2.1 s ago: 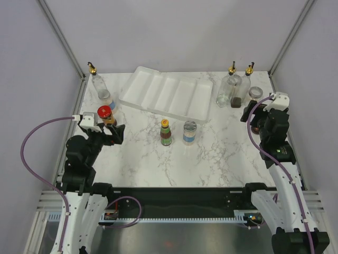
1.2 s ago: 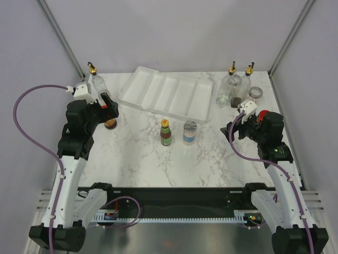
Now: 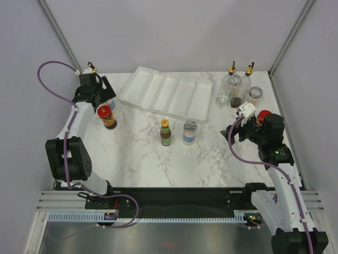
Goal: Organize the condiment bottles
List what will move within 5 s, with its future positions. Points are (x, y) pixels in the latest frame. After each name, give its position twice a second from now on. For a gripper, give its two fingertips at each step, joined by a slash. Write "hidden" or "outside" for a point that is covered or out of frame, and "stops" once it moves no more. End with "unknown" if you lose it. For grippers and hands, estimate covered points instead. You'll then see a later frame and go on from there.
blue-label spice shaker: (108, 101) (108, 101) (108, 101) (108, 101) (107, 98) (114, 95) (127, 90) (139, 83) (152, 75) (155, 76) (155, 80)
robot's left gripper: (97, 101)/(112, 93) (98, 100)/(113, 93) (98, 98)/(112, 92) (100, 97)/(110, 93) (98, 93)/(108, 89) (103, 89)/(114, 86) (117, 86)/(128, 84) (135, 68)/(146, 67) (148, 64)/(158, 64) (149, 70)/(159, 71) (148, 71)/(163, 72)

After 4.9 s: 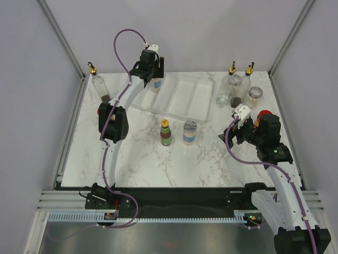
blue-label spice shaker: (190, 133) (190, 133) (190, 133) (190, 133) (190, 133) (190, 133) (190, 132) (188, 125) (178, 92) (157, 84) (150, 87)
robot's left gripper: (149, 71)/(162, 72) (147, 66)/(163, 67) (127, 82)/(146, 84) (117, 120)/(136, 124) (117, 123)/(135, 127) stops
robot's right gripper: (219, 135)/(232, 122) (219, 135)/(232, 122) (212, 144)/(219, 127) (199, 141)/(201, 123) (193, 133)/(196, 116) (189, 137)/(192, 121) (186, 136)/(189, 121) (186, 129)/(188, 119) (174, 91)/(179, 81) (151, 84)/(157, 75) (147, 89)/(154, 81)

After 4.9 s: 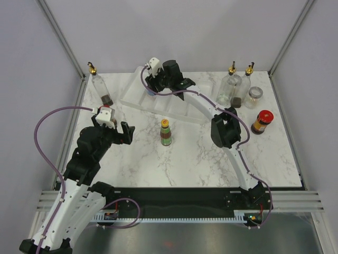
robot's left gripper: (115, 122)/(134, 126) (115, 122)/(133, 126) (115, 123)/(133, 127) (115, 123)/(133, 127) (126, 123)/(143, 127) (150, 133)/(163, 137) (156, 131)/(171, 135) (158, 127)/(175, 131) (161, 126)/(178, 130) stops
robot's right gripper: (148, 88)/(154, 80) (147, 89)/(154, 81) (145, 88)/(155, 76) (163, 86)/(173, 70) (207, 122)/(219, 109) (214, 130)/(226, 119) (215, 129)/(228, 118) stops

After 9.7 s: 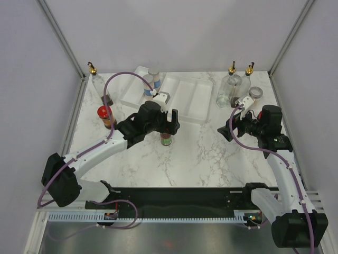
robot's left gripper: (162, 120)/(179, 125) (162, 120)/(179, 125) (162, 119)/(179, 124) (161, 118)/(178, 123) (161, 118)/(178, 123) (161, 117)/(177, 121) (160, 116)/(177, 121) (160, 116)/(177, 121) (148, 119)/(166, 124) (142, 118)/(160, 122) (139, 112)/(158, 116)

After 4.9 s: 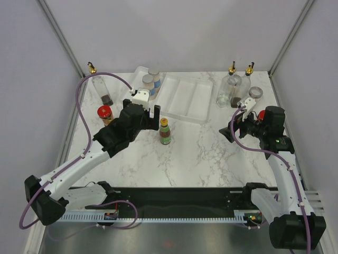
robot's left gripper: (139, 112)/(158, 116) (141, 112)/(160, 116) (139, 108)/(159, 112) (142, 114)/(161, 120) (149, 118)/(149, 118) (147, 120)/(164, 126) (154, 129)/(171, 134) (158, 128)/(174, 134) (159, 127)/(176, 132) (159, 125)/(175, 131) (153, 119)/(170, 124)

